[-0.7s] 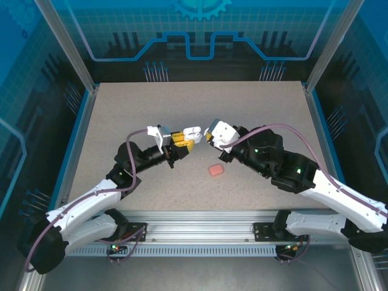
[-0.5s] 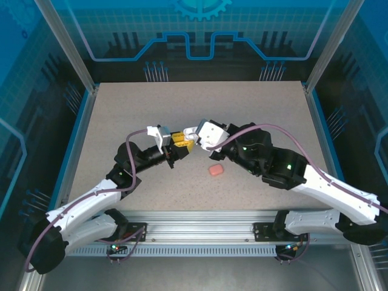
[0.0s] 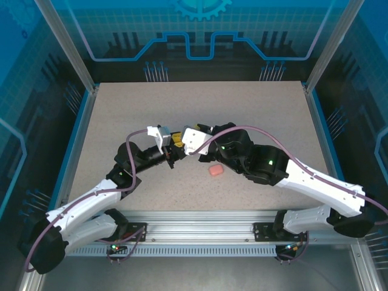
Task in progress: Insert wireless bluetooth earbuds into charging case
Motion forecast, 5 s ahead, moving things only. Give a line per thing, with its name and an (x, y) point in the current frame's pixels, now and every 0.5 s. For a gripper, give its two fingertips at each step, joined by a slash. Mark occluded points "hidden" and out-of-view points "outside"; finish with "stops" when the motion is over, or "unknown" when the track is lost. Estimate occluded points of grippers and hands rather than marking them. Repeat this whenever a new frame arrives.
robot's right gripper: (191, 136)/(194, 131) (189, 138)/(191, 133) (189, 139)/(191, 134) (189, 141)/(192, 135) (189, 142)/(192, 135) (189, 142)/(193, 134) (187, 144)/(192, 131) (201, 127)/(216, 106) (203, 133)/(213, 122) (196, 138)/(201, 133) (197, 133)/(202, 128)

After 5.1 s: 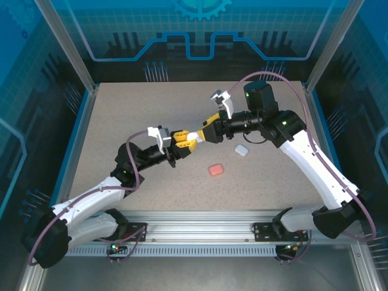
white earbud charging case: (195, 137) (196, 139) (196, 140) (195, 140) (198, 146) (194, 156) (193, 161) stops
robot's left gripper: (193, 134)/(195, 139) (194, 137)/(196, 142) (194, 137)/(196, 142) (192, 134)/(197, 145) (174, 126)/(188, 151) (170, 126)/(185, 150) (171, 126)/(186, 150) (169, 126)/(186, 144) (133, 133)/(155, 133) (116, 143)/(138, 139) (121, 142)/(142, 141)
robot's right gripper: (198, 133)/(204, 127) (206, 144)/(209, 132) (200, 147)/(201, 140) (200, 145)/(200, 141) (203, 150)/(204, 148) (197, 162)/(199, 161) (196, 164)/(198, 163) (202, 159)/(209, 158) (232, 143)/(247, 141) (265, 150)/(287, 156) (263, 141)/(284, 145)

